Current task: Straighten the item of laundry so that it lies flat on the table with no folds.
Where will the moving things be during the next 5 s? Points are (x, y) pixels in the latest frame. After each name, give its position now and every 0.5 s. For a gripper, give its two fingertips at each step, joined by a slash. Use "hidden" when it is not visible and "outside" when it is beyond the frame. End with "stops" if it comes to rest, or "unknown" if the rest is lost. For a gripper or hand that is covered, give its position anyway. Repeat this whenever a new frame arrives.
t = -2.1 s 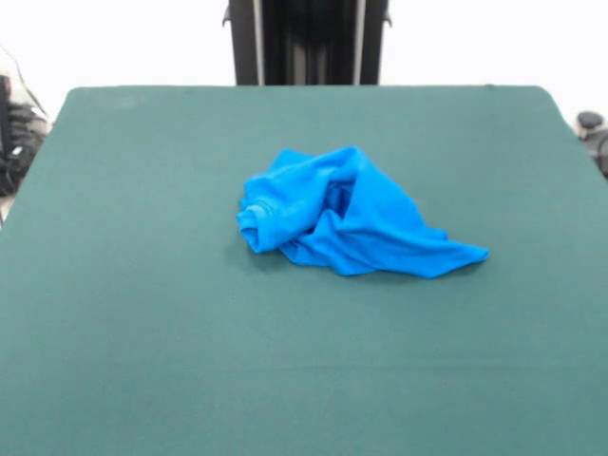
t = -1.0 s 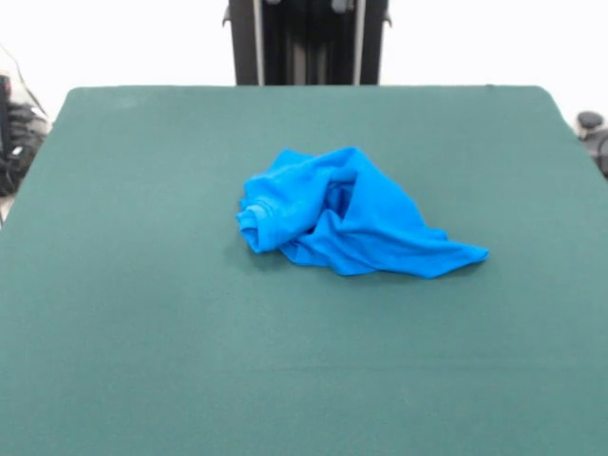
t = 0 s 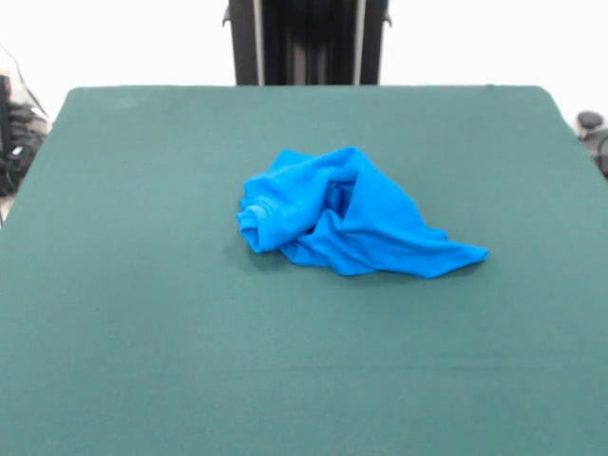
blue shirt: (348, 219) (348, 219) (348, 219) (348, 219) (348, 219) (348, 220) (348, 222) (350, 228) (351, 233) stops
gripper: outside outside (316, 65)/(267, 58) (331, 105)/(285, 100) (366, 132)/(323, 128) (413, 170)/(373, 168) (399, 199)/(360, 197) (389, 227)/(350, 225) (387, 240)/(348, 237) (387, 240)/(348, 237) (363, 240)/(357, 239)

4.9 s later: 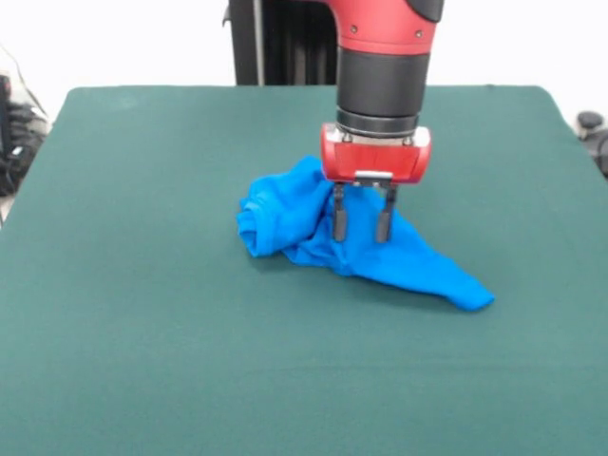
blue shirt: (351, 235) (351, 242) (351, 244) (362, 243) (399, 204) (404, 184) (395, 184) (387, 153) (317, 114) (211, 109) (191, 131)
gripper: (368, 240)/(353, 239) (359, 240)/(359, 240) (360, 241)/(360, 241) (383, 217)/(383, 217) (418, 130)/(418, 130) (418, 85)/(418, 85) (404, 88)/(404, 88) (401, 54)/(401, 54) outside outside (161, 7)/(161, 7)

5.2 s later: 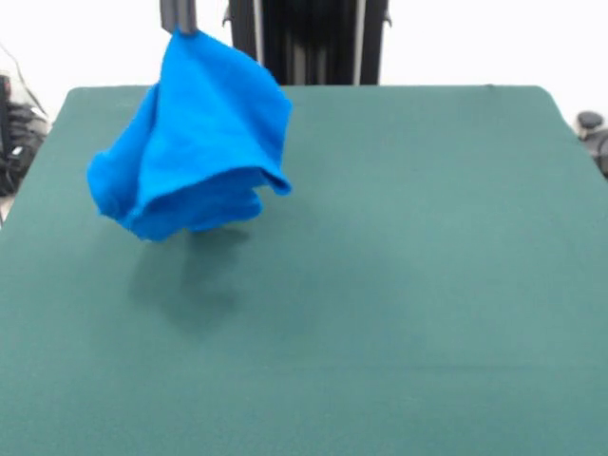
blue shirt: (192, 142) (244, 165) (265, 188) (301, 242) (306, 253) stops
gripper: (185, 30)/(185, 30) (243, 60)/(243, 60) (265, 92)/(265, 92) (311, 103)/(274, 103) (314, 105)/(270, 105) (331, 105)/(286, 105) (318, 110)/(273, 110) (305, 135)/(262, 135) (323, 165)/(279, 165) (314, 211)/(270, 210) (254, 242)/(211, 240)

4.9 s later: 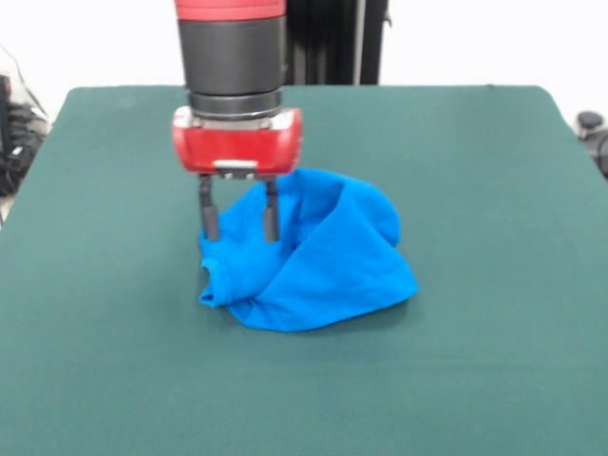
blue shirt: (306, 253) (306, 253) (306, 253) (306, 253) (306, 253) (306, 254) (305, 258) (304, 259) (304, 261) (306, 265) (307, 266)
gripper: (270, 237)/(226, 235) (203, 260)/(162, 255) (218, 268)/(177, 265) (247, 270)/(205, 268) (248, 271)/(206, 268) (261, 288)/(222, 285) (267, 308)/(241, 307) (255, 309)/(254, 309) (255, 312)/(254, 312) (272, 317)/(247, 317) (279, 319)/(239, 319)

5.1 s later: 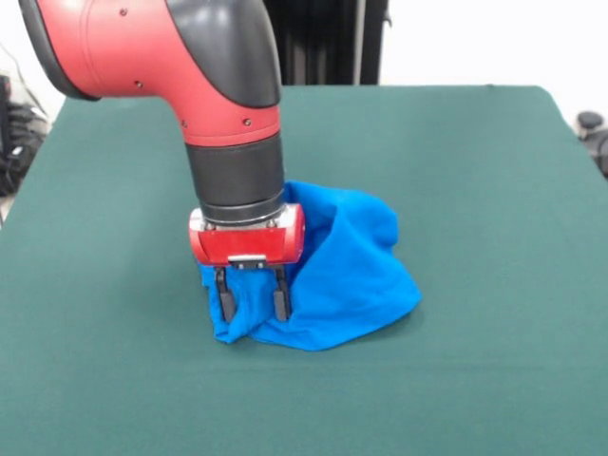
gripper: (279, 319)/(239, 319) (279, 318)/(239, 319) (271, 303)/(226, 304) (250, 282)/(210, 282) (227, 280)/(227, 280) (224, 280)/(224, 280) (223, 280)/(223, 280) (245, 280)/(194, 279) (244, 280)/(193, 279) (248, 275)/(196, 275) (259, 254)/(209, 254)

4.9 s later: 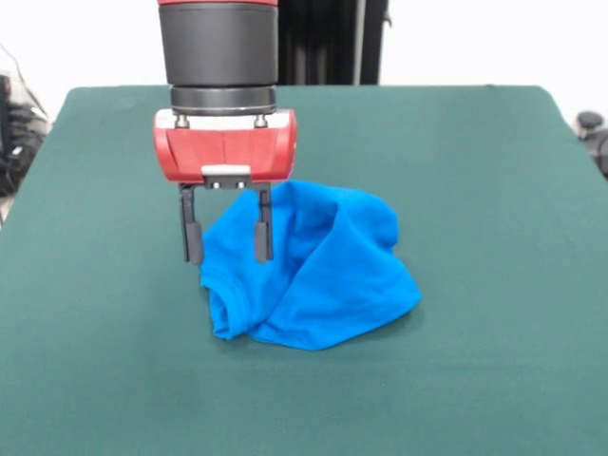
gripper: (257, 258)/(207, 258) (261, 252)/(211, 252) (262, 253)/(213, 254) (268, 260)/(220, 260) (283, 273)/(238, 275) (291, 282)/(248, 284) (275, 293)/(275, 293) (275, 296)/(275, 296) (276, 296)/(276, 296) (296, 295)/(256, 297) (296, 296)/(255, 298)

